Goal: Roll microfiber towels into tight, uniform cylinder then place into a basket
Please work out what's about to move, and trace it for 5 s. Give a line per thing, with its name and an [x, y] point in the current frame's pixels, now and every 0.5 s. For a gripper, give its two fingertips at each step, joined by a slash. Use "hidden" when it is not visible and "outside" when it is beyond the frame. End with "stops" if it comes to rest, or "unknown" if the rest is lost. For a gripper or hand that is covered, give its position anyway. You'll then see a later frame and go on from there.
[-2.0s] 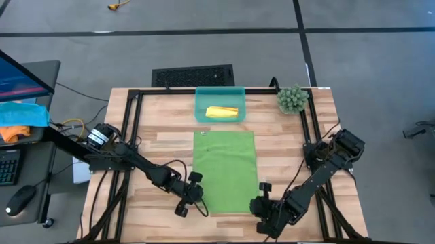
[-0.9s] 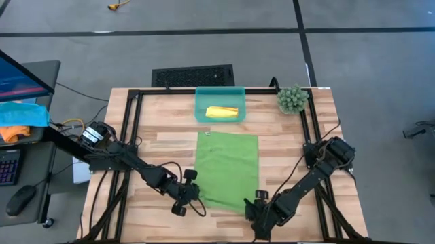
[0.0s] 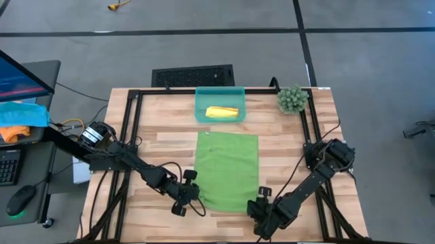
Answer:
green microfiber towel: [226, 171] [226, 172] [225, 176] [224, 175] [225, 168] [225, 163] stops
robot's left gripper: [198, 198]/[198, 198] [197, 196]/[197, 196] [195, 199]/[195, 199] [192, 188]/[192, 188] [194, 158]/[194, 158] [198, 140]/[198, 140] [203, 136]/[203, 136] [203, 136]/[203, 136] [202, 134]/[203, 138] [199, 148]/[200, 152] [209, 147]/[209, 150]
robot's right gripper: [252, 213]/[253, 206] [252, 211]/[252, 210] [248, 218]/[248, 218] [250, 214]/[250, 214] [254, 182]/[254, 182] [257, 168]/[257, 168] [259, 165]/[259, 164] [258, 163]/[258, 162] [255, 160]/[256, 160] [254, 158]/[255, 156] [259, 156]/[263, 151]

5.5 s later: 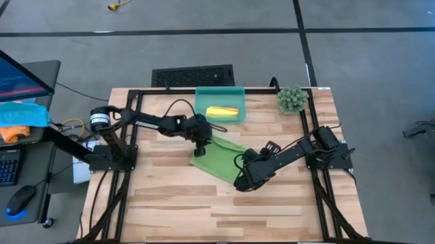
green microfiber towel: [225, 161] [225, 161] [226, 160] [226, 160] [226, 160] [225, 159] [222, 159] [220, 159] [220, 159] [216, 161] [209, 164]
robot's left gripper: [211, 140]/[211, 143] [211, 142]/[211, 145] [211, 143]/[211, 145] [210, 142]/[210, 144] [206, 164]/[205, 166] [200, 164]/[200, 167] [193, 159]/[193, 162] [198, 157]/[198, 161] [217, 167]/[217, 170] [210, 176]/[209, 179] [194, 175]/[193, 178]
robot's right gripper: [261, 156]/[265, 150] [250, 166]/[252, 161] [250, 157]/[251, 154] [252, 153]/[254, 150] [254, 164]/[255, 160] [253, 168]/[255, 164] [252, 166]/[254, 163] [250, 168]/[252, 164] stops

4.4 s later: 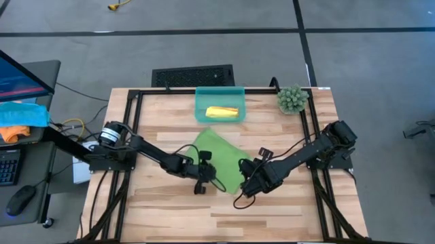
green microfiber towel: [217, 161] [211, 163] [204, 166] [197, 169] [198, 169] [199, 170] [201, 172] [203, 174] [206, 175] [209, 176] [211, 178]
robot's left gripper: [213, 173]/[212, 176] [198, 176]/[196, 178] [189, 174]/[188, 177] [204, 162]/[203, 165] [207, 166]/[206, 169] [207, 170]/[207, 171] [208, 172]/[208, 172] [208, 174]/[208, 176] [202, 167]/[200, 173] [188, 171]/[187, 177] [186, 165]/[185, 171]
robot's right gripper: [250, 168]/[252, 164] [249, 168]/[250, 164] [244, 167]/[246, 164] [241, 169]/[243, 165] [241, 169]/[243, 165] [227, 176]/[228, 172] [217, 178]/[217, 174] [214, 179]/[214, 175] [216, 178]/[216, 174] [226, 178]/[227, 175] [225, 189]/[227, 186]

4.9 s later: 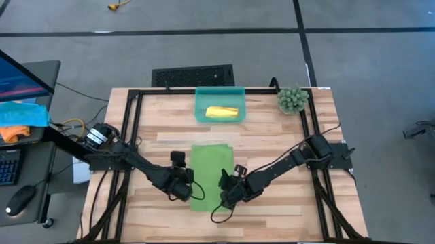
robot's left gripper: [186, 165]/[185, 171] [186, 170]/[186, 176] [192, 192]/[190, 199] [194, 205]/[192, 212] [194, 209]/[192, 215] [197, 203]/[195, 209] [196, 203]/[195, 207] [196, 204]/[196, 205] [195, 207]/[195, 207] [194, 205]/[194, 205] [201, 176]/[201, 176]
robot's right gripper: [225, 188]/[227, 184] [221, 187]/[222, 183] [230, 198]/[230, 193] [231, 210]/[230, 204] [229, 215]/[226, 204] [228, 214]/[225, 204] [228, 213]/[225, 203] [227, 206]/[226, 203] [226, 212]/[226, 212] [227, 219]/[227, 219] [234, 192]/[234, 191]

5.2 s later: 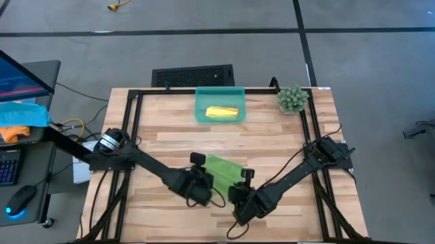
robot's left gripper: [204, 169]/[204, 169] [208, 161]/[208, 161] [210, 160]/[210, 160] [211, 156]/[210, 162] [205, 153]/[204, 163] [198, 171]/[198, 181] [198, 170]/[198, 180] [198, 167]/[197, 175] stops
robot's right gripper: [235, 187]/[235, 187] [237, 182]/[237, 181] [239, 181]/[240, 179] [240, 182]/[243, 175] [254, 176]/[257, 169] [246, 179]/[247, 175] [229, 173]/[229, 172] [222, 180]/[222, 179] [218, 180]/[218, 180] [222, 171]/[222, 170] [233, 162]/[233, 162]

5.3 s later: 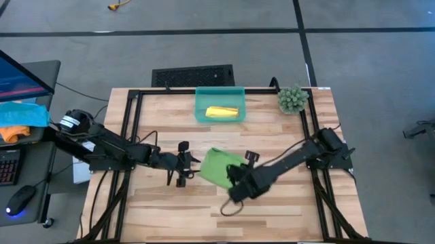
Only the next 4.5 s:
robot's left gripper: [201, 162]/[201, 170] [203, 144]/[205, 150] [209, 145]/[211, 151] [211, 147]/[213, 153] [211, 148]/[212, 154] [213, 150]/[214, 156] [215, 158]/[215, 159] [217, 166]/[217, 167] [217, 174]/[217, 175] [217, 175]/[216, 175]
robot's right gripper: [238, 167]/[239, 166] [261, 156]/[261, 156] [247, 160]/[249, 158] [241, 166]/[244, 160] [239, 168]/[243, 161] [239, 167]/[242, 161] [239, 167]/[243, 161] [239, 166]/[242, 159] [239, 165]/[242, 156] [238, 170]/[239, 161]

